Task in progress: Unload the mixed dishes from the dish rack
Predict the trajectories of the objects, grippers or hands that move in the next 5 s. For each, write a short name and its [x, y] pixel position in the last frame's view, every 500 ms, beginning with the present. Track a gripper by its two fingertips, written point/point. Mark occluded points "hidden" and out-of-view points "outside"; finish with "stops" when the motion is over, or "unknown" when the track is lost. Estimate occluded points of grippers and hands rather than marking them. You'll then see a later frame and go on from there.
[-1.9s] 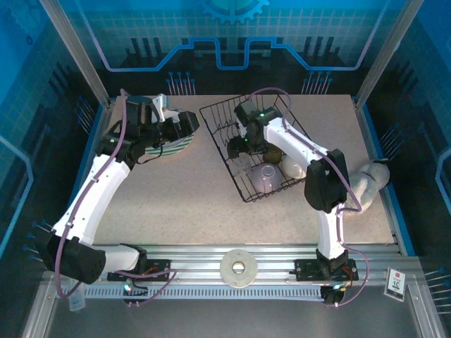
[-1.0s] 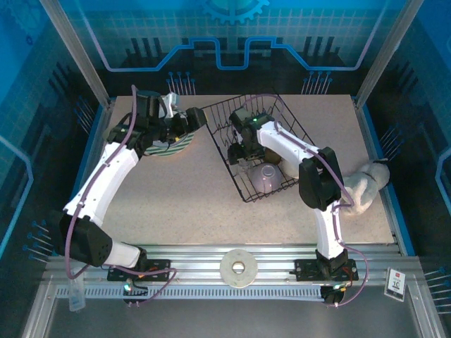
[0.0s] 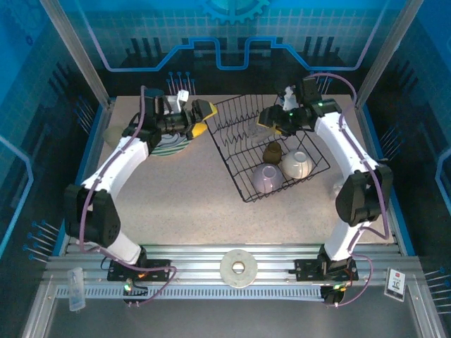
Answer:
clear plastic cup: [259, 130] [255, 129] [252, 127] [252, 123] [244, 118] [225, 110] [181, 124] [128, 153] [114, 164] [112, 161] [111, 156]
robot's left gripper: [207, 125]/[216, 111] [234, 131]/[240, 120] [245, 121]/[247, 112] [246, 115]/[246, 114] [246, 113]/[246, 113] [240, 107]/[240, 107] [174, 133]/[174, 133] [125, 153]/[125, 153] [117, 162]/[117, 162] [114, 155]/[114, 155] [113, 150]/[113, 149]
robot's right gripper: [259, 123]/[269, 129] [254, 122]/[258, 132] [254, 117]/[256, 128] [255, 112]/[256, 123] [256, 104]/[256, 123] [263, 102]/[269, 120] [262, 111]/[280, 122] [247, 121]/[270, 126] [249, 123]/[272, 127] [251, 128]/[275, 131] [249, 131]/[274, 134]

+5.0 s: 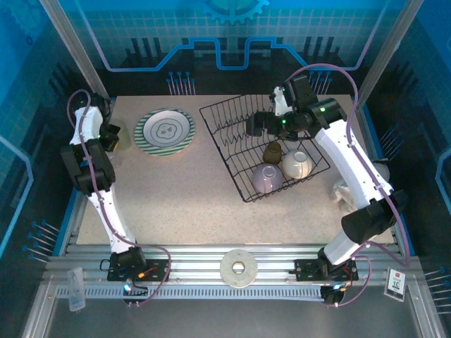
robot's left gripper: [113, 150]/[113, 149] [112, 152]/[115, 147] [111, 154]/[114, 148] [110, 151]/[114, 144] [105, 155]/[116, 134] [112, 156]/[126, 134] [138, 159]/[149, 135] [156, 150]/[165, 131] [193, 161]/[201, 149] stops
robot's right gripper: [249, 131]/[274, 134] [249, 130]/[274, 134] [248, 134]/[272, 138] [249, 138]/[273, 141] [255, 141]/[278, 145] [264, 145]/[288, 147] [271, 153]/[297, 154] [272, 146]/[298, 147] [266, 145]/[290, 147] [267, 149]/[286, 150] [268, 150]/[282, 151]

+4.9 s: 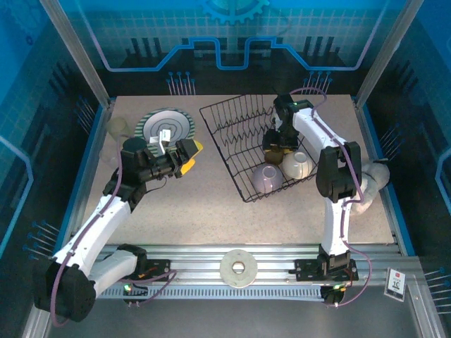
brown cup: [273, 154] [271, 149] [260, 139] [250, 134] [240, 136] [240, 134] [239, 133] [191, 147] [156, 158] [141, 164] [134, 161]
robot's left gripper: [194, 160]/[202, 147] [195, 160]/[203, 147] [200, 157]/[208, 143] [218, 141]/[222, 128] [238, 133]/[237, 124] [233, 135]/[232, 128] [234, 131]/[234, 130] [205, 123]/[206, 123] [155, 161]/[155, 161] [150, 165]/[150, 165] [143, 162]/[143, 162]
robot's right gripper: [267, 150]/[283, 152] [266, 145]/[279, 147] [263, 128]/[273, 134] [249, 127]/[255, 136] [242, 128]/[246, 138] [241, 125]/[245, 135] [241, 122]/[245, 135] [253, 108]/[266, 122] [248, 109]/[263, 123] [251, 115]/[267, 128] [253, 118]/[269, 131]

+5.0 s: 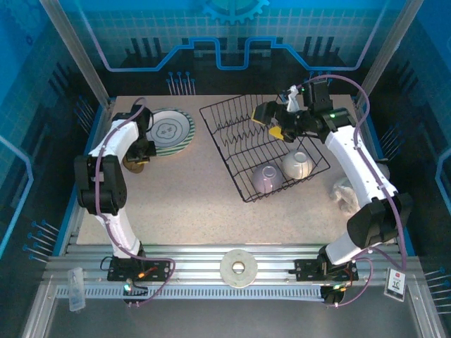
black wire dish rack: [262, 144] [262, 144] [262, 144] [262, 144] [262, 144] [262, 144] [262, 144] [262, 144] [258, 146] [252, 150] [250, 152]
purple bowl: [267, 178] [267, 178] [267, 178] [267, 178] [267, 178] [267, 178] [267, 178] [267, 179] [261, 182] [250, 187] [244, 189]
white bowl: [297, 164] [297, 164] [297, 164] [297, 164] [297, 164] [297, 164] [297, 164] [297, 165] [292, 171] [284, 180] [279, 184]
robot's left gripper: [143, 162]/[143, 162] [140, 160]/[140, 160] [137, 160]/[141, 160] [133, 160]/[146, 157] [118, 146]/[144, 137] [169, 164]/[194, 158] [214, 180]/[234, 177] [228, 177]/[237, 174] [225, 177]/[225, 177] [208, 176]/[209, 176] [206, 177]/[206, 177]
robot's right gripper: [253, 118]/[269, 131] [259, 121]/[275, 134] [260, 122]/[276, 135] [260, 120]/[276, 134] [261, 118]/[277, 131] [282, 122]/[302, 135] [287, 133]/[307, 145] [285, 143]/[305, 153] [279, 155]/[300, 162] [254, 178]/[277, 174] [238, 193]/[260, 184]

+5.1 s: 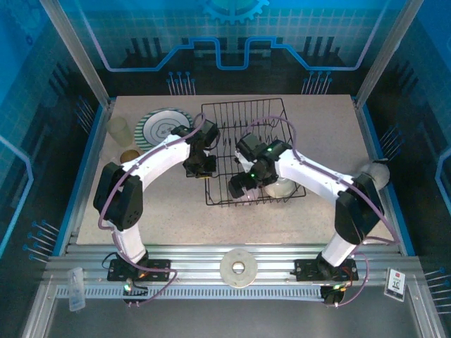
purple bowl: [244, 189] [243, 189] [243, 182] [245, 179] [247, 176] stops
robot's left gripper: [206, 177]/[206, 177] [206, 177]/[206, 177] [205, 176]/[206, 176] [203, 178]/[204, 178] [191, 164]/[217, 163] [213, 161]/[236, 155] [219, 168]/[240, 161] [222, 172]/[243, 163] stops
robot's right gripper: [236, 193]/[259, 184] [235, 192]/[256, 182] [236, 181]/[255, 174] [239, 172]/[261, 166] [246, 158]/[268, 155] [248, 164]/[265, 164] [250, 167]/[264, 167] [252, 166]/[260, 166] [250, 166]/[262, 168] [247, 166]/[256, 169] [249, 165]/[262, 168]

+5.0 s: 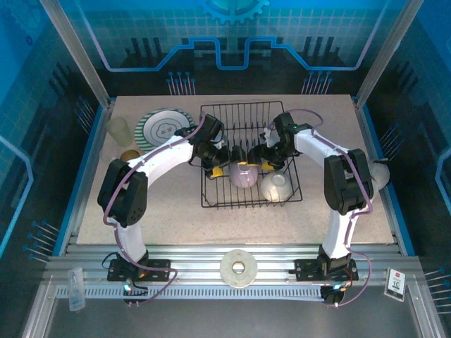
purple bowl: [244, 174] [247, 173] [247, 173] [245, 173] [245, 173] [244, 171] [244, 170] [244, 168] [244, 166] [244, 166] [248, 162]
robot's left gripper: [223, 173]/[243, 163] [222, 173]/[243, 163] [222, 173]/[242, 163] [221, 176]/[242, 166] [221, 176]/[242, 166] [224, 174]/[243, 164] [224, 172]/[243, 162] [229, 171]/[246, 161] [233, 171]/[244, 160] [235, 168]/[244, 159] [238, 165]/[245, 155]
robot's right gripper: [248, 165]/[262, 168] [250, 162]/[271, 163] [247, 165]/[267, 167] [246, 168]/[261, 172] [250, 167]/[261, 172] [251, 166]/[260, 172] [252, 164]/[260, 171] [253, 164]/[259, 171] [253, 163]/[259, 170] [254, 162]/[259, 168] [260, 157]/[264, 163]

